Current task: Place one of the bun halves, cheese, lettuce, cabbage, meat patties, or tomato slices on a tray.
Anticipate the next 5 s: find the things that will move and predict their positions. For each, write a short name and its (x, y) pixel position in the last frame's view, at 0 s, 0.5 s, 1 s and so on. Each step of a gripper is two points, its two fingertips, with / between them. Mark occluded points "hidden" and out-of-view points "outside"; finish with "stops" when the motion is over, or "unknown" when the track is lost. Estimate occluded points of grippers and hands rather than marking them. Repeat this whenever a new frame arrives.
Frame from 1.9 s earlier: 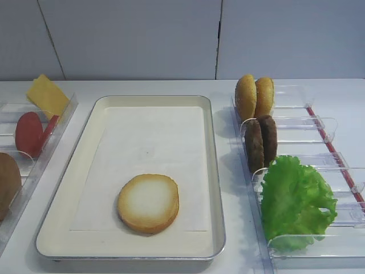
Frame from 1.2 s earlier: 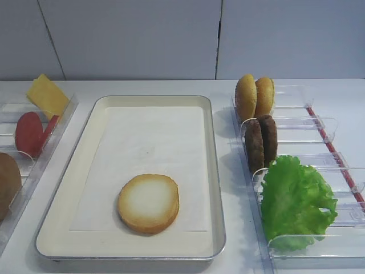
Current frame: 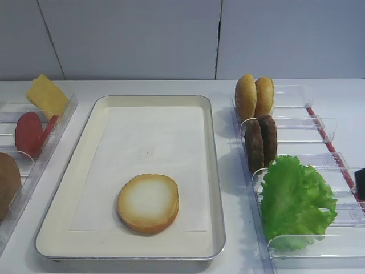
green lettuce leaf: (284, 201) (284, 201) (284, 201) (284, 199) (284, 194) (282, 187) (235, 146) (168, 158) (104, 180) (114, 195) (136, 201)
robot's right gripper: (356, 185)/outside (308, 175)/(333, 181) (292, 182)/(315, 188) (282, 180)/(301, 186) (285, 186)/(294, 188) (286, 164)/(289, 165) (243, 125)/(246, 125) (133, 147)/(137, 147) (100, 171)/(105, 171) (129, 185)/(134, 184) (150, 184)/(154, 183)

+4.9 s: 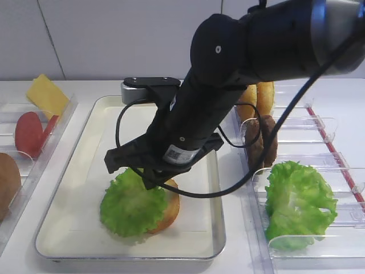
green lettuce leaf: (133, 201) (145, 199) (146, 200) (148, 199) stops
robot's right gripper: (147, 185)/(151, 184) (155, 183)/(159, 181) (157, 186)/(162, 184) (147, 189)/(181, 176) (163, 119)/(199, 108) (253, 44)/(294, 35) (351, 99)/outside outside outside stops

